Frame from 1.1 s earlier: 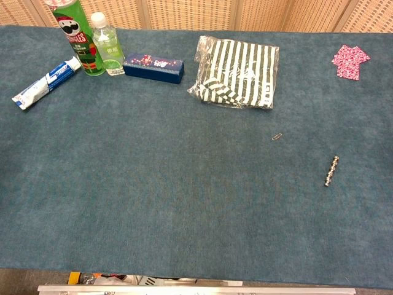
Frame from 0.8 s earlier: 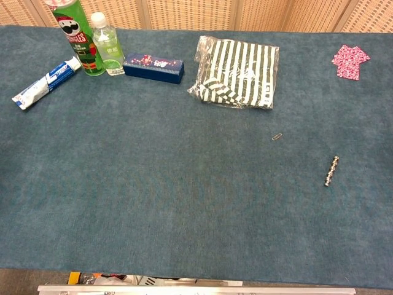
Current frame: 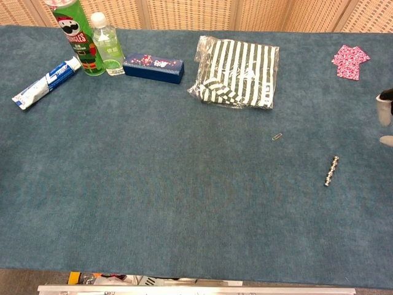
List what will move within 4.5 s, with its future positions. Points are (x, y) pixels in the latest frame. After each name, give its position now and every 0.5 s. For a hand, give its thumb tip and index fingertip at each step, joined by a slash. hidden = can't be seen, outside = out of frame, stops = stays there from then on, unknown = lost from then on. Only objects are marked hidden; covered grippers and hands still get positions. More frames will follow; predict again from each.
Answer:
silver beaded metal rod: (332, 171) (332, 171) (332, 171) (332, 171) (332, 171) (332, 171) (331, 170) (331, 168) (326, 155) (308, 133)
five-fingered robot hand: (381, 140)/(386, 124) (356, 171)/(354, 159) (347, 183)/(341, 171) (341, 181)/(330, 171) (337, 183)/(327, 173) (334, 184)/(324, 175) (330, 183)/(323, 177) (328, 181)/(322, 175) (321, 169)/(317, 162) (303, 147)/(300, 140)

